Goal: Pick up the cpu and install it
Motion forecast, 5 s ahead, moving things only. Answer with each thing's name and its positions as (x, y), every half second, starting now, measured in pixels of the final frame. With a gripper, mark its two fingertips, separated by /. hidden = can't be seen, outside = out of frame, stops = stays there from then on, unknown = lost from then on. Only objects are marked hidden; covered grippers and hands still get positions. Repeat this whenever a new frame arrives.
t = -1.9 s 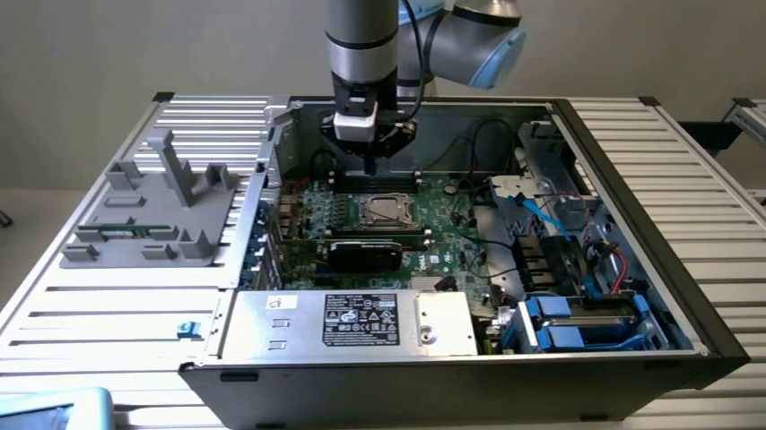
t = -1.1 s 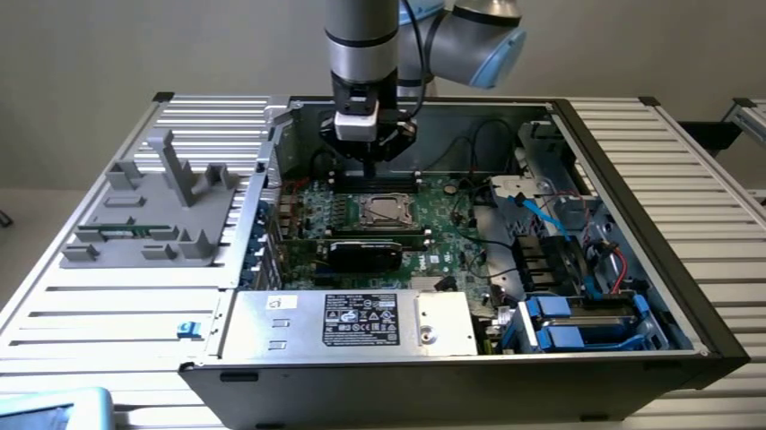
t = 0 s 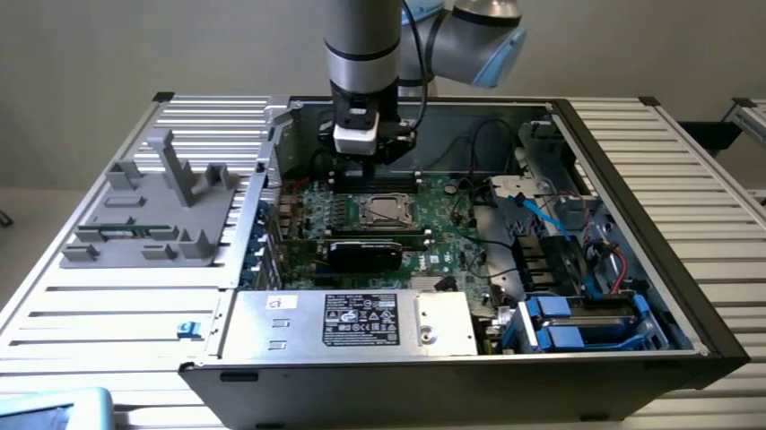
gripper: (368, 176)/(370, 176) (368, 170)/(369, 171) (368, 173)/(369, 173) (368, 177)/(369, 177) (368, 182)/(370, 182) (368, 187)/(370, 187) (368, 193)/(369, 194) (368, 198)/(369, 198) (368, 202)/(369, 202) (367, 206)/(368, 206) (364, 208)/(365, 209)

